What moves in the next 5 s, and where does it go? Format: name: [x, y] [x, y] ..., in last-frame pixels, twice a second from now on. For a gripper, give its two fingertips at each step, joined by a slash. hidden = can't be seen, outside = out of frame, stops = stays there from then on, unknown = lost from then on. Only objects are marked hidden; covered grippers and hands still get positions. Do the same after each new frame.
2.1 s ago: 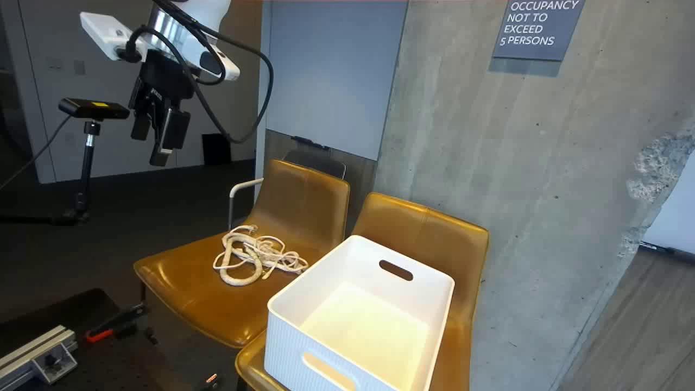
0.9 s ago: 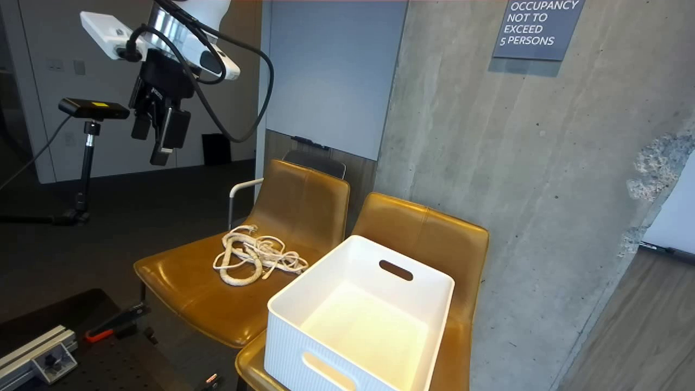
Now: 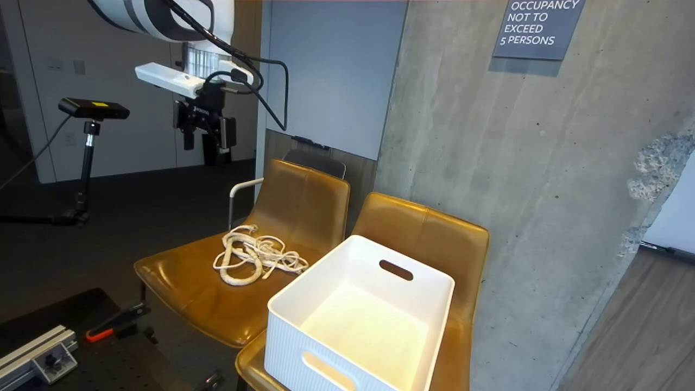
short thick white rope: [240, 262] [240, 262] [240, 262] [240, 262] [240, 262] [240, 262] [240, 262] [240, 262] [249, 260] [259, 258] [293, 224]
long thin white rope: [264, 260] [264, 260] [264, 260] [264, 260] [264, 260] [264, 260] [265, 260] [266, 260] [270, 260] [274, 260] [281, 258]
gripper: [219, 161]/[191, 149] [247, 171]/[215, 169] [246, 182]/[211, 181] [246, 209]/[209, 215] [239, 223]/[209, 234] [244, 244]/[218, 255] [239, 270]/[213, 280] [238, 277]/[220, 285] [236, 278]/[232, 280] [261, 266]/[257, 267] [306, 209]/[302, 211]

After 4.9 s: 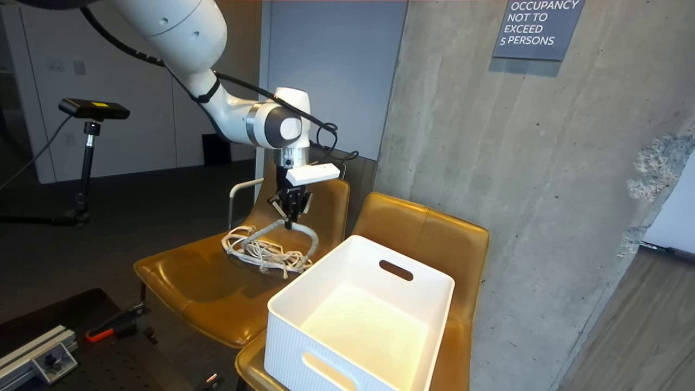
short thick white rope: [280, 236] [328, 193] [387, 154] [424, 169] [408, 217] [372, 269] [360, 284] [353, 331] stops
gripper: [293, 226]/[289, 228] [344, 161]/[340, 163] [401, 106]/[396, 108] [442, 125]/[436, 126] [427, 191]/[419, 191] [380, 225]/[372, 224] [379, 230]/[366, 229] [376, 192]/[341, 196] [295, 178]/[260, 186] [267, 195]/[237, 206] [267, 230]/[241, 241]

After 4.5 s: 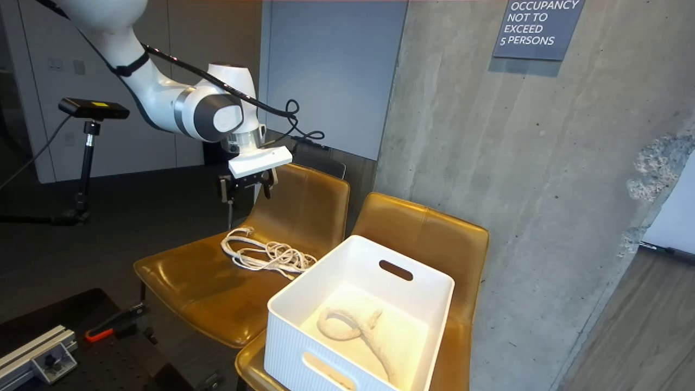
long thick frayed white rope: [258, 254] [258, 254] [258, 254] [258, 254] [260, 253] [263, 252] [270, 251] [288, 232] [312, 211] [357, 172] [391, 139]
short thin white rope: [275, 256] [275, 256] [275, 256] [275, 256] [276, 256] [278, 256] [284, 255] [293, 244] [308, 222] [354, 183] [411, 163]
long thin white rope: [286, 262] [286, 262] [286, 262] [286, 262] [286, 262] [287, 262] [291, 261] [295, 255] [305, 252] [292, 280] [286, 286]
gripper: [267, 197]/[237, 208] [267, 232]/[242, 244] [268, 245]/[245, 257] [262, 256]/[239, 267] [257, 258]/[243, 266] [255, 262]/[253, 263] [264, 262]/[264, 262] [296, 231]/[296, 231] [325, 193]/[325, 193] [367, 149]/[366, 149] [424, 99]/[424, 99]

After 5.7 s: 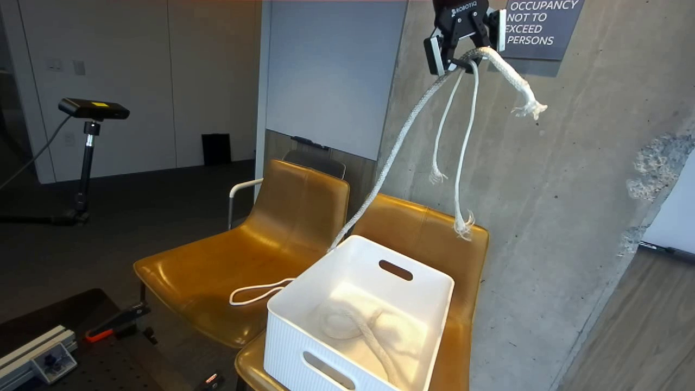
long thick frayed white rope: [429, 122] [443, 123] [456, 125] [475, 144] [458, 179] [437, 198] [390, 174] [364, 164] [382, 193] [398, 223] [379, 281]
short thin white rope: [455, 150] [466, 147] [477, 144] [464, 149] [446, 180] [420, 193] [379, 172] [364, 172] [385, 209] [404, 247] [399, 301]
gripper: [472, 82]/[472, 82] [488, 79]/[488, 79] [498, 76]/[498, 76] [487, 78]/[487, 78] [459, 123]/[459, 123] [432, 133]/[431, 133] [387, 111]/[387, 111] [361, 101]/[361, 101] [400, 143]/[400, 143] [416, 188]/[415, 188] [428, 204]/[408, 198]

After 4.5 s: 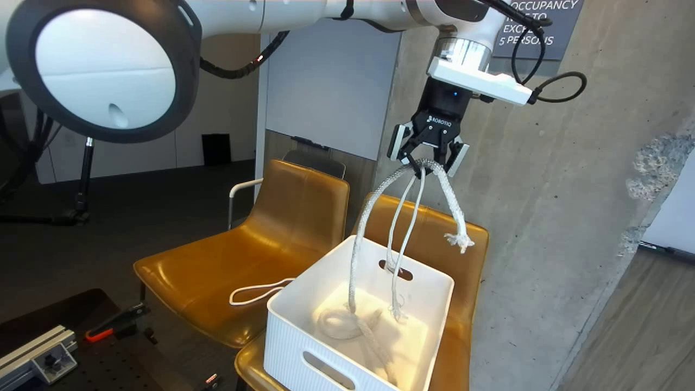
long thick frayed white rope: [400, 219] [381, 277] [362, 336] stops
short thin white rope: [404, 243] [399, 297] [394, 351] stops
gripper: [415, 186]/[415, 186] [427, 204]/[409, 199] [420, 190]/[382, 178] [389, 169]/[356, 162] [369, 152]/[342, 151] [344, 144]/[317, 143] [341, 145]/[315, 143] [329, 157]/[305, 157] [333, 211]/[312, 212] [344, 232]/[324, 238] [344, 251]/[325, 258]

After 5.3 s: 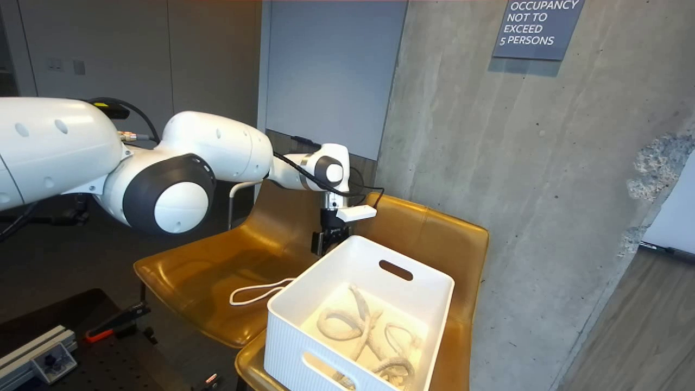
long thin white rope: [286, 287] [286, 287] [286, 287] [286, 287] [285, 287] [283, 285] [284, 283] [291, 274] [319, 255] [348, 236] [378, 216]
gripper: [341, 259]/[322, 266] [340, 264]/[321, 270] [336, 271]/[315, 276] [331, 280]/[308, 283] [327, 283]/[310, 285] [319, 287]/[316, 288] [318, 282]/[316, 282] [316, 259]/[313, 260] [333, 225]/[331, 226] [374, 190]/[371, 191] [427, 165]/[424, 166]

